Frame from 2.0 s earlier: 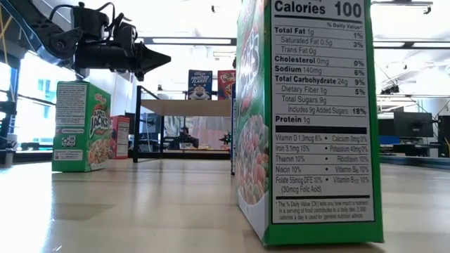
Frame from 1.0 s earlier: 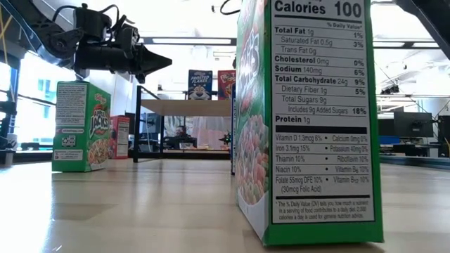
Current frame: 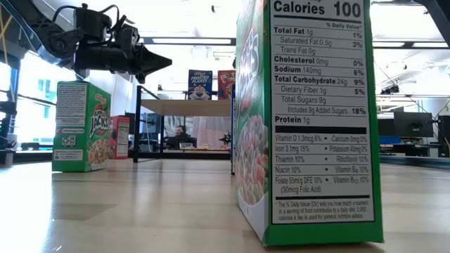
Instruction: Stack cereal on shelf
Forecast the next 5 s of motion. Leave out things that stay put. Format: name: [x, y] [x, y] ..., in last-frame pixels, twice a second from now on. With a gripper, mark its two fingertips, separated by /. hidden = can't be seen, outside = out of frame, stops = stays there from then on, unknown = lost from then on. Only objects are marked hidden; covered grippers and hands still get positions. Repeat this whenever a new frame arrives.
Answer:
robot's left gripper: [172, 62]/[172, 62] [172, 64]/[172, 64] [172, 63]/[172, 63] [172, 64]/[172, 64] [172, 64]/[172, 64] [172, 63]/[172, 63] [177, 57]/[177, 57] [188, 54]/[188, 54] [179, 59]/[179, 59] [177, 60]/[177, 60] [172, 65]/[172, 65]
robot's right gripper: [275, 68]/[275, 68] [270, 97]/[270, 97] [269, 109]/[269, 109] [261, 106]/[261, 106] [256, 110]/[256, 110] [259, 89]/[259, 89] [249, 60]/[249, 60] [257, 54]/[257, 54] [257, 57]/[257, 57] stops

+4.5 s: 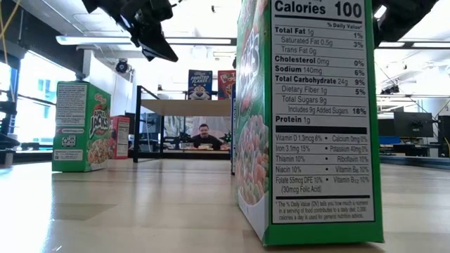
robot's left gripper: [177, 60]/[177, 60] [169, 63]/[169, 63] [123, 51]/[123, 51] [128, 85]/[128, 85] [133, 95]/[130, 96] [129, 108]/[122, 108] [127, 111]/[120, 113] [129, 116]/[122, 118] [127, 113]/[119, 114] [119, 90]/[122, 90] [118, 102]/[120, 102]

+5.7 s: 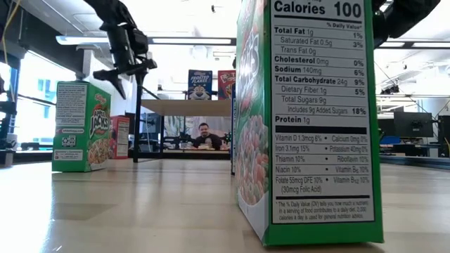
red Froot Loops cereal box: [119, 137] [119, 137] [119, 137] [119, 137] [119, 137] [119, 137] [119, 137] [119, 137] [118, 137] [116, 137] [108, 128]
robot's left gripper: [126, 99]/[140, 96] [112, 99]/[128, 100] [116, 108]/[128, 107] [120, 99]/[119, 100] [117, 98]/[117, 98] [124, 106]/[118, 109] [122, 111]/[113, 116] [119, 116]/[111, 122] [117, 118]/[112, 122] [118, 117]/[117, 118] [114, 113]/[114, 113]

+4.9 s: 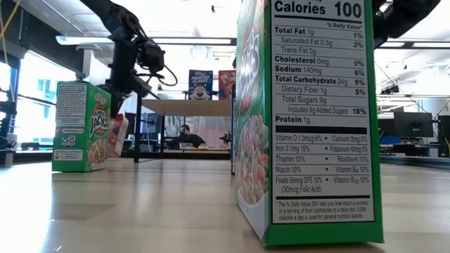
red Froot Loops cereal box: [112, 135] [92, 100] [95, 57] [149, 35] [200, 56] [214, 70] [217, 76] [213, 77] [212, 77] [216, 77] [222, 77]
robot's left gripper: [114, 116]/[114, 116] [99, 89]/[99, 89] [88, 41]/[88, 41] [143, 10]/[143, 10] [198, 39]/[198, 39] [209, 55]/[209, 55] [213, 54]/[214, 56] [213, 31]/[214, 32] [183, 48]/[183, 48] [192, 80]/[192, 80] [207, 87]/[207, 87]
robot's right gripper: [259, 52]/[259, 52] [258, 50]/[258, 50] [258, 47]/[258, 47] [258, 46]/[258, 46] [258, 49]/[258, 49] [258, 48]/[258, 48] [258, 48]/[258, 49] [258, 50]/[258, 50] [257, 51]/[257, 51] [227, 66]/[227, 66] [214, 84]/[214, 84]

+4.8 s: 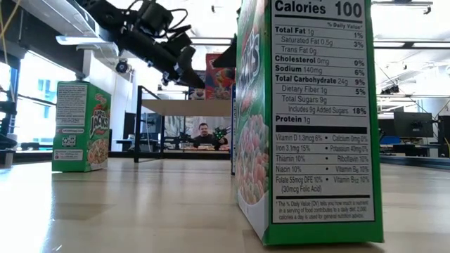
red Froot Loops cereal box: [221, 77] [224, 77] [230, 78] [233, 80] [233, 81] [233, 81] [233, 81] [233, 81] [232, 82] stops
robot's left gripper: [205, 87]/[205, 87] [210, 82]/[210, 82] [212, 81]/[212, 81] [204, 75]/[204, 74] [207, 76]/[207, 76] [207, 77]/[207, 77] [206, 79]/[206, 79] [213, 75]/[213, 75] [224, 82]/[224, 82] [218, 84]/[218, 84] [218, 84]/[218, 84]
robot's right gripper: [212, 77]/[212, 77] [218, 86]/[218, 86] [222, 89]/[222, 89] [229, 84]/[229, 84] [235, 90]/[235, 90] [234, 88]/[234, 88] [231, 82]/[231, 82] [246, 80]/[246, 80] [247, 95]/[247, 95] [244, 95]/[244, 95] [243, 91]/[243, 91]

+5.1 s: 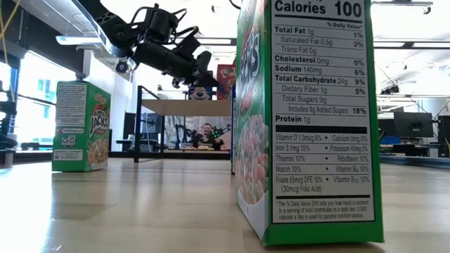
robot's left gripper: [218, 84]/[218, 84] [218, 75]/[218, 75] [202, 62]/[202, 62] [201, 66]/[201, 66] [201, 67]/[201, 67] stops
robot's right gripper: [243, 91]/[243, 91] [246, 78]/[246, 78] [324, 90]/[325, 90] [338, 115]/[340, 115] [341, 124]/[343, 124] [344, 132]/[345, 133] [343, 133]/[345, 134] [344, 138]/[346, 138] [347, 144]/[348, 144] [345, 126]/[348, 127] [334, 52]/[338, 55]

